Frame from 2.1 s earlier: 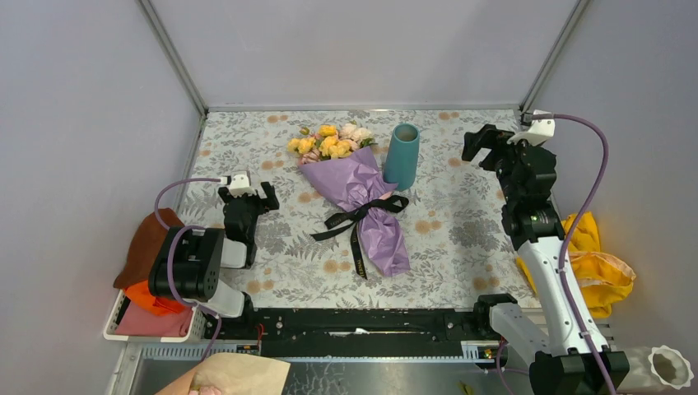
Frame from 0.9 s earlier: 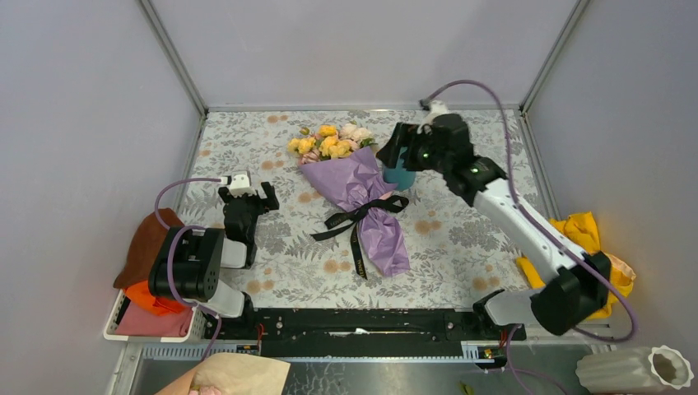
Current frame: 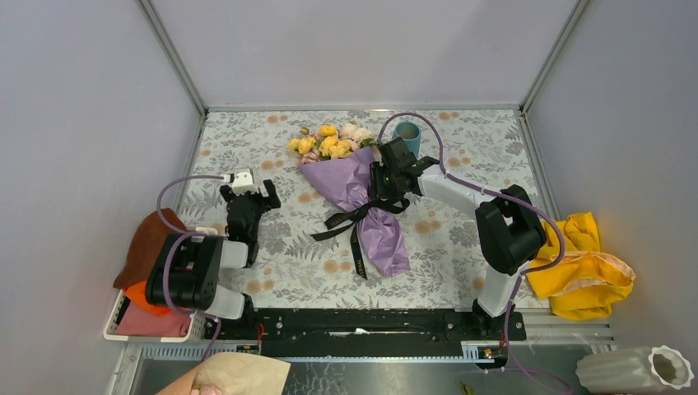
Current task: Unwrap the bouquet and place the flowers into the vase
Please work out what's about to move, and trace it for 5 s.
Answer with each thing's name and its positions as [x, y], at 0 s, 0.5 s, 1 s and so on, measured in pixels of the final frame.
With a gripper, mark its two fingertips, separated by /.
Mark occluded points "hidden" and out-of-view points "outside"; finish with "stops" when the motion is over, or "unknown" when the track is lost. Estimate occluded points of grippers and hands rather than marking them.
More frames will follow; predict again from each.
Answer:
purple and pink wrapping paper: [360, 203] [360, 203] [360, 203] [360, 203] [360, 203] [360, 203] [360, 203] [352, 210] [342, 220] stops
black ribbon: [359, 223] [359, 223] [359, 223] [358, 223] [357, 224] [357, 225] [357, 227] [348, 226] [338, 229] [337, 238] [333, 240]
robot's left gripper: [243, 186]/[271, 182] [255, 154]/[284, 149] [290, 148]/[314, 144] [317, 154]/[333, 145] [303, 182]/[321, 170] [291, 181]/[310, 170] [288, 187]/[307, 177] [300, 192]/[320, 183] [323, 195]/[341, 184] [316, 198]/[337, 188] [309, 206]/[332, 196]
robot's right gripper: [372, 198]/[383, 196] [376, 209]/[387, 208] [381, 209]/[383, 209] [375, 200]/[375, 200] [348, 230]/[353, 228] [349, 237]/[356, 234] [356, 233]/[358, 232] [351, 228]/[351, 228] [319, 222]/[319, 222] [305, 199]/[305, 199] [316, 200]/[327, 191]

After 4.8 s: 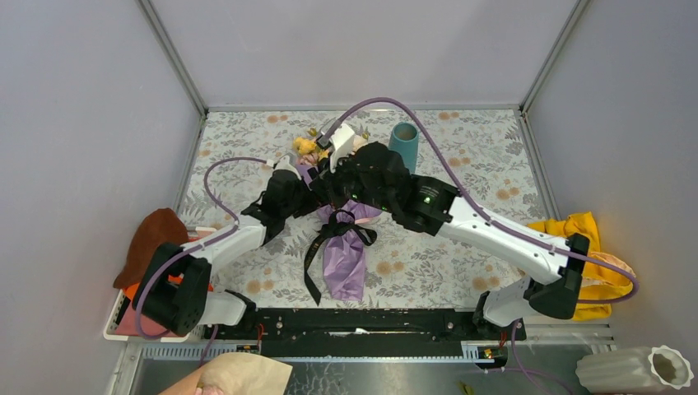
black ribbon: [334, 240] [333, 241] [330, 244] [337, 234] [338, 214] [323, 207] [312, 218] [309, 220] [316, 223] [322, 219] [323, 218]
robot's left gripper: [314, 201]/[335, 191] [313, 221]/[329, 214] [337, 231]/[337, 231] [351, 189]/[351, 189] [336, 145]/[336, 145] [272, 119]/[272, 119] [200, 114]/[203, 110] [254, 146]/[257, 143] [308, 202]/[314, 200] [325, 204]/[331, 203] [338, 209]/[338, 209]
robot's right gripper: [310, 184]/[311, 184] [334, 209]/[350, 199] [352, 224]/[367, 216] [365, 221]/[381, 214] [366, 219]/[383, 213] [367, 219]/[383, 213] [356, 225]/[372, 218] [347, 217]/[348, 217] [348, 212]/[348, 212] [345, 204]/[345, 204] [345, 205]/[345, 205]

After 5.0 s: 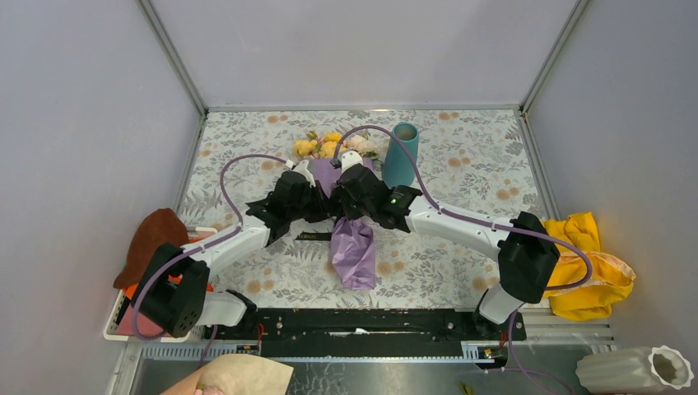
purple and pink wrapping paper: [344, 217] [341, 214] [339, 212] [335, 212] [331, 212] [326, 213] [317, 214] [313, 216] [317, 217] [323, 218] [325, 218]
black ribbon: [323, 218] [323, 211] [322, 207] [317, 206] [312, 205] [308, 204] [299, 206] [293, 208] [295, 210] [299, 212] [300, 213]
robot's left gripper: [339, 209]/[339, 209] [334, 205]/[334, 205] [327, 199]/[327, 199] [339, 197]/[339, 197] [325, 209]/[325, 209] [320, 211]/[320, 211] [299, 204]/[299, 204] [302, 203]/[310, 200] [301, 204]/[307, 202] [303, 208]/[306, 207] [299, 210]/[303, 208]
robot's right gripper: [345, 205]/[345, 205] [354, 199]/[354, 199] [351, 198]/[351, 198] [358, 192]/[358, 192] [372, 181]/[387, 177] [365, 215]/[378, 211] [342, 222]/[353, 218] [326, 208]/[337, 205] [322, 214]/[332, 211] [346, 217]/[355, 213] [334, 205]/[344, 201]

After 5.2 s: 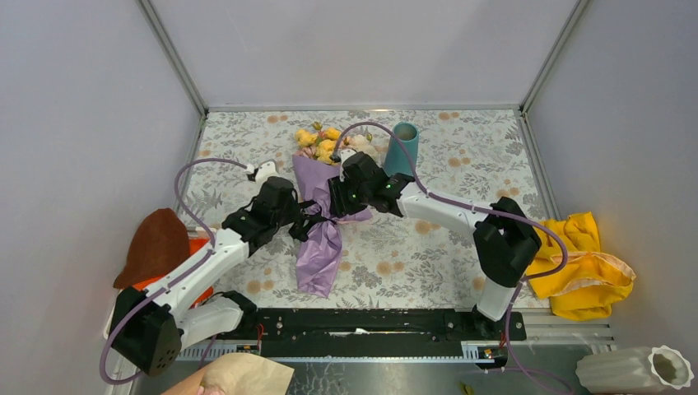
yellow and pink flowers: [335, 146] [335, 146] [334, 144] [333, 142] [332, 138] [332, 135] [332, 133] [332, 132] [339, 134] [358, 137] [360, 138]
purple and pink wrapping paper: [325, 218] [325, 217] [325, 215] [326, 213] [329, 207] [331, 203] [332, 201] [333, 200] [336, 201] [340, 205] [344, 211]
black ribbon: [300, 213] [299, 211] [296, 208] [295, 205] [296, 201] [297, 198] [301, 197] [311, 194] [328, 191] [345, 190] [357, 202]
robot's left gripper: [294, 207]/[298, 206] [291, 207]/[295, 206] [302, 225]/[302, 225] [317, 241]/[317, 241] [323, 237]/[323, 237] [326, 234]/[326, 234] [328, 232]/[328, 232] [329, 232]/[329, 232] [327, 233]/[327, 233] [324, 237]/[324, 237] [319, 242]/[319, 242]
robot's right gripper: [331, 211]/[341, 207] [327, 226]/[336, 222] [331, 223]/[333, 223] [332, 220]/[338, 217] [333, 212]/[336, 211] [339, 206]/[339, 206] [346, 194]/[346, 194] [351, 169]/[351, 169] [363, 146]/[363, 146] [399, 129]/[399, 129] [428, 155]/[428, 155]

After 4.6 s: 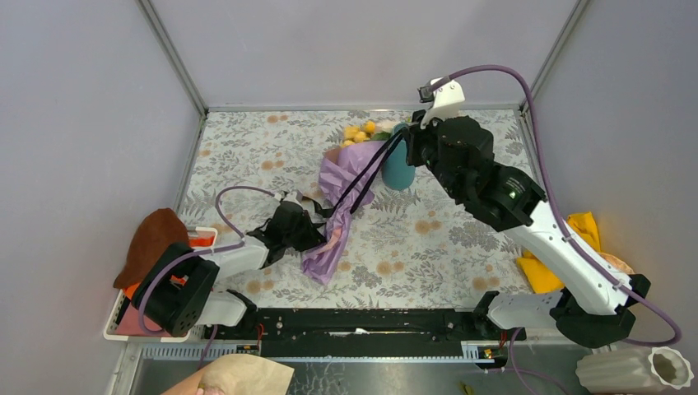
black ribbon: [348, 190] [360, 205] [361, 213] [360, 217] [360, 221] [361, 222] [364, 216] [373, 217] [385, 228] [393, 237] [393, 237]
robot's left gripper: [323, 238]/[323, 238] [318, 242]/[318, 242] [315, 243]/[315, 243] [294, 219]/[294, 219] [290, 226]/[290, 226] [290, 226]/[290, 226] [291, 229]/[291, 229] [294, 228]/[294, 228] [296, 227]/[296, 227] [294, 223]/[294, 223] [282, 213]/[282, 213]
robot's right gripper: [405, 129]/[405, 129] [436, 166]/[439, 166] [424, 182]/[438, 182] [340, 200]/[354, 193] [334, 211]/[345, 203] [340, 203]/[340, 203] [345, 166]/[345, 166] [407, 149]/[407, 149] [445, 150]/[470, 155] [387, 177]/[410, 175] [367, 201]/[387, 198]

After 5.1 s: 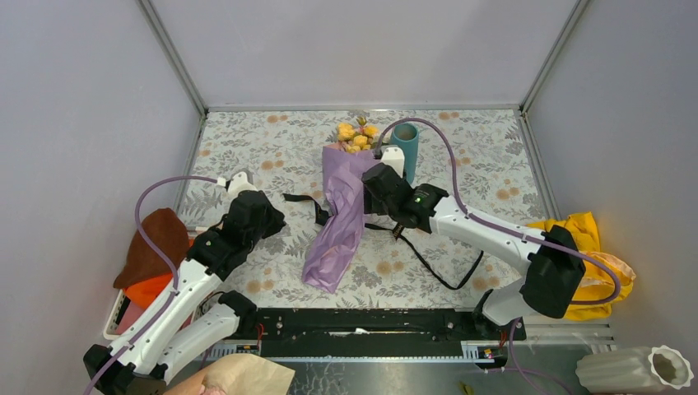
purple and pink wrapping paper: [347, 213] [343, 212] [334, 208] [330, 207] [326, 206] [323, 206] [316, 204] [299, 200] [292, 202] [301, 219] [302, 220]
black ribbon: [393, 237] [394, 236] [398, 235] [404, 236] [410, 238] [411, 238] [411, 238] [411, 238] [411, 238] [417, 245] [418, 245]
robot's left gripper: [282, 214]/[282, 214] [281, 216]/[281, 216] [280, 217]/[280, 217] [275, 200]/[275, 200] [280, 201]/[280, 201] [290, 202]/[290, 202] [294, 196]/[294, 196] [295, 211]/[295, 211] [294, 213]/[294, 213] [294, 234]/[312, 227] [301, 242]/[317, 235]
robot's right gripper: [369, 200]/[387, 199] [365, 205]/[370, 205] [323, 172]/[323, 172] [280, 197]/[284, 196] [298, 186]/[314, 179] [327, 195]/[344, 188] [309, 211]/[325, 204] [306, 219]/[318, 212] [320, 214]/[320, 214] [335, 207]/[348, 202] [340, 196]/[356, 190]

